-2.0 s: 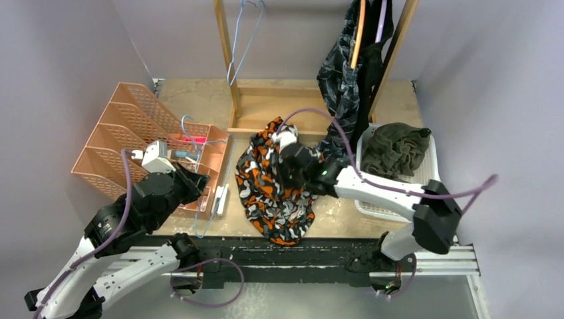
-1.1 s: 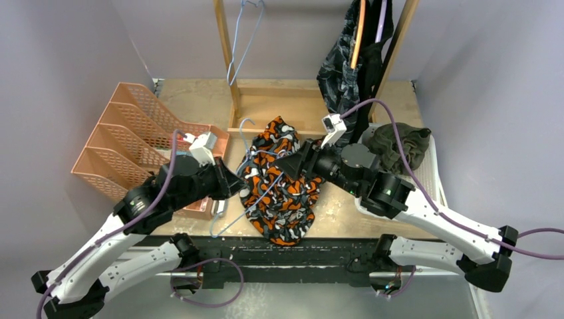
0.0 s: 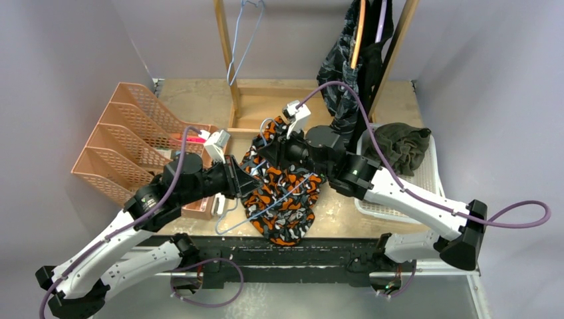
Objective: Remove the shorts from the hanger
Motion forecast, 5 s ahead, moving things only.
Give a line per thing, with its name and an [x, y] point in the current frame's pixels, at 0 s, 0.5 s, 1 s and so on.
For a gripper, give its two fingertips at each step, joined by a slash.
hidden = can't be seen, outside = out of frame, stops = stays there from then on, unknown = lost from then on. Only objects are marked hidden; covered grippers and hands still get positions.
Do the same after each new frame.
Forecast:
light blue wire hanger: [264, 184] [269, 176] [275, 166] [273, 164] [270, 163] [266, 149] [269, 100] [263, 58] [267, 38] [269, 31] [257, 25]
robot's left gripper: [262, 183]/[263, 183] [254, 182]/[263, 184] [230, 195]/[242, 197] [231, 193]/[239, 195] [239, 196]/[240, 197] [240, 179]/[241, 179] [246, 136]/[247, 136] [244, 96]/[246, 96] [253, 74]/[254, 74] [260, 64]/[261, 64] [249, 55]/[251, 54]
robot's right gripper: [259, 149]/[263, 148] [270, 142]/[272, 141] [280, 127]/[282, 126] [278, 128]/[279, 127] [275, 130]/[277, 128] [280, 129]/[299, 120] [313, 141]/[332, 136] [311, 151]/[329, 148] [297, 157]/[315, 153] [292, 159]/[309, 156] [291, 162]/[308, 159]

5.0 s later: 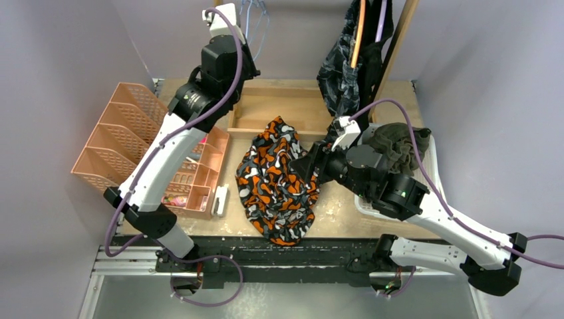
light blue wire hanger: [256, 25] [272, 32] [270, 32] [269, 35] stops
robot's left gripper: [248, 54]/[249, 54] [261, 64]/[262, 64] [256, 71]/[270, 70] [225, 116]/[248, 115] [210, 171]/[230, 167] [199, 181]/[220, 173] [203, 180]/[223, 172] [190, 182]/[210, 172] [191, 183]/[210, 173] stops
robot's right gripper: [291, 162]/[308, 159] [292, 163]/[309, 160] [293, 166]/[311, 164] [290, 175]/[309, 172] [275, 189]/[299, 182] [260, 183]/[283, 173] [266, 204]/[286, 192] [278, 198]/[281, 197] [289, 182]/[289, 182] [269, 210]/[287, 200] [259, 219]/[280, 205]

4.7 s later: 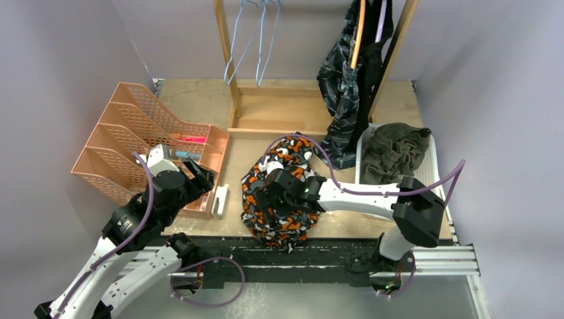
orange camouflage shorts: [280, 194] [277, 192] [280, 189] [306, 178] [332, 173] [356, 163] [376, 157] [390, 149] [403, 142] [415, 135] [422, 135]
robot's left gripper: [194, 183]/[213, 173] [197, 183]/[216, 174] [195, 184]/[214, 175] [197, 185]/[216, 176] [202, 185]/[221, 176] [204, 185]/[223, 176] stops
robot's right gripper: [264, 217]/[285, 204] [255, 222]/[276, 208] [274, 210]/[275, 210] [303, 188]/[303, 188] [333, 170]/[333, 170] [365, 157]/[366, 157] [375, 150]/[376, 151] [392, 148]/[392, 148] [431, 126]/[431, 126] [414, 137]/[415, 137] [432, 130]/[433, 131]

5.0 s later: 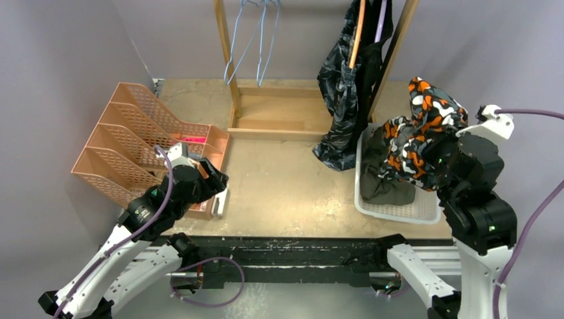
orange camouflage shorts: [423, 135] [413, 148] [403, 161] [393, 174] stops
robot's left gripper: [207, 185]/[226, 177] [211, 186]/[230, 177] [211, 186]/[230, 177] [210, 186]/[228, 177] [207, 186]/[226, 178] [208, 186]/[227, 178] [203, 187]/[223, 178] [203, 187]/[222, 178] [199, 188]/[220, 179] [202, 174]/[226, 166] [188, 161]/[212, 149]
robot's right gripper: [432, 132]/[433, 132] [390, 151]/[391, 151] [401, 163]/[402, 163] [399, 172]/[399, 172] [398, 147]/[412, 163] [392, 156]/[396, 159] [402, 120]/[418, 129] [382, 124]/[397, 128] [363, 148]/[373, 153] [336, 153]/[347, 153] [330, 148]/[345, 144]

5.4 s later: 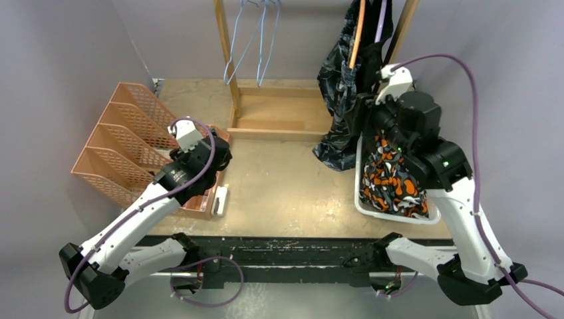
orange hanger: [357, 32] [357, 32] [357, 32] [357, 31] [357, 30] [356, 27] [354, 25] [350, 22] [346, 18] [350, 16] [349, 23]
robot's right gripper: [345, 113]/[365, 109] [340, 78]/[355, 77] [341, 69]/[360, 70] [339, 67]/[358, 69] [338, 63]/[353, 64] [351, 59]/[355, 60] [348, 57]/[352, 58] [336, 47]/[353, 48] [339, 47]/[341, 47] stops

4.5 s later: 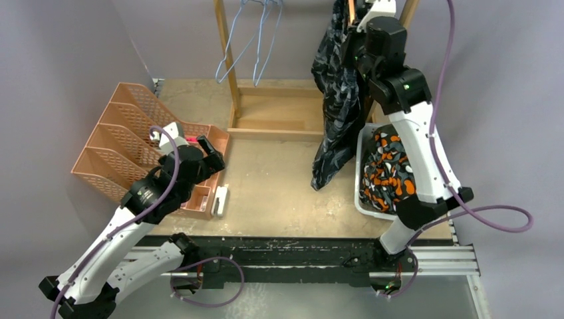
dark grey patterned shorts: [338, 93] [338, 94] [333, 121] [325, 146] [314, 157] [298, 160] [294, 165] [293, 166] [293, 166] [291, 165] [288, 165]
orange hanger: [351, 16] [349, 23] [334, 61] [317, 103] [307, 142] [277, 160] [265, 160] [264, 156] [264, 154] [265, 157] [267, 158]
robot's left gripper: [195, 166]/[220, 154] [195, 166]/[219, 154] [199, 166]/[223, 154] [204, 163]/[227, 151] [208, 160]/[231, 148] [232, 160]/[254, 151] [221, 164]/[242, 155] [224, 156]/[236, 152] [226, 150]/[227, 150] [218, 149]/[220, 149] [212, 146]/[213, 146]
robot's right gripper: [344, 44]/[346, 44] [342, 52]/[344, 52] [333, 94]/[335, 94] [329, 138]/[330, 138] [318, 171]/[319, 171] [290, 186]/[291, 185] [278, 188]/[279, 187] [280, 185]/[281, 184] [283, 183]/[284, 182] [289, 188]/[290, 186] [295, 193]/[296, 191]

